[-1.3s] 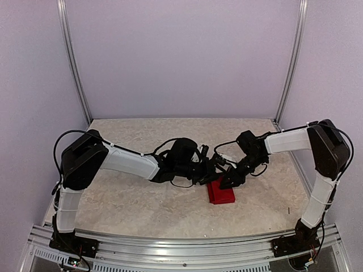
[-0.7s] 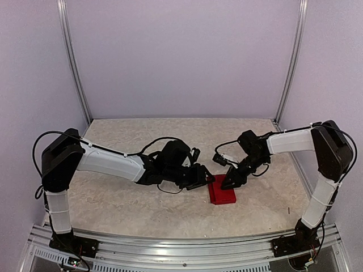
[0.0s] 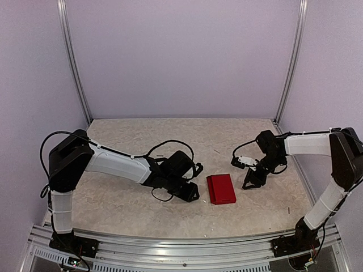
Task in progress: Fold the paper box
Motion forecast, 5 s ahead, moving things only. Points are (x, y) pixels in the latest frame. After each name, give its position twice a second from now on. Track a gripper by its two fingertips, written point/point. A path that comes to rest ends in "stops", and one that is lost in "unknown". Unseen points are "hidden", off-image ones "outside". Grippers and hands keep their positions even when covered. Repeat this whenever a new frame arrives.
robot's left gripper: (193, 196)/(198, 198) (204, 194)/(207, 200) (210, 192)/(212, 198) (205, 196)/(207, 203) (204, 197)/(207, 204) (207, 196)/(209, 203) (209, 195)/(211, 202) (204, 201)/(205, 208) (217, 208)/(218, 212) (220, 210)/(221, 212) (223, 207)/(225, 209)
robot's right gripper: (244, 188)/(246, 181) (241, 192)/(241, 185) (233, 196)/(233, 189) (232, 198)/(232, 191) (223, 189)/(222, 183) (218, 193)/(217, 188) (218, 192)/(217, 187) (223, 189)/(222, 183) (228, 192)/(230, 187) (227, 193)/(228, 191) (225, 190)/(227, 188)

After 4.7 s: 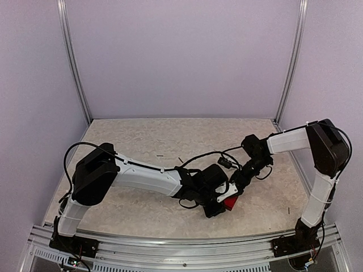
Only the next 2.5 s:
red paper box: (221, 196) (222, 195) (222, 195) (222, 195) (220, 193) (210, 192)
robot's left gripper: (223, 209)/(224, 211) (219, 207)/(221, 209) (195, 203)/(196, 205) (203, 197)/(204, 198) (204, 196)/(204, 196) (188, 166)/(193, 169)
robot's right gripper: (226, 192)/(228, 190) (225, 190)/(227, 187) (222, 183)/(225, 180) (219, 188)/(221, 186) (219, 187)/(220, 184) (230, 168)/(232, 161)

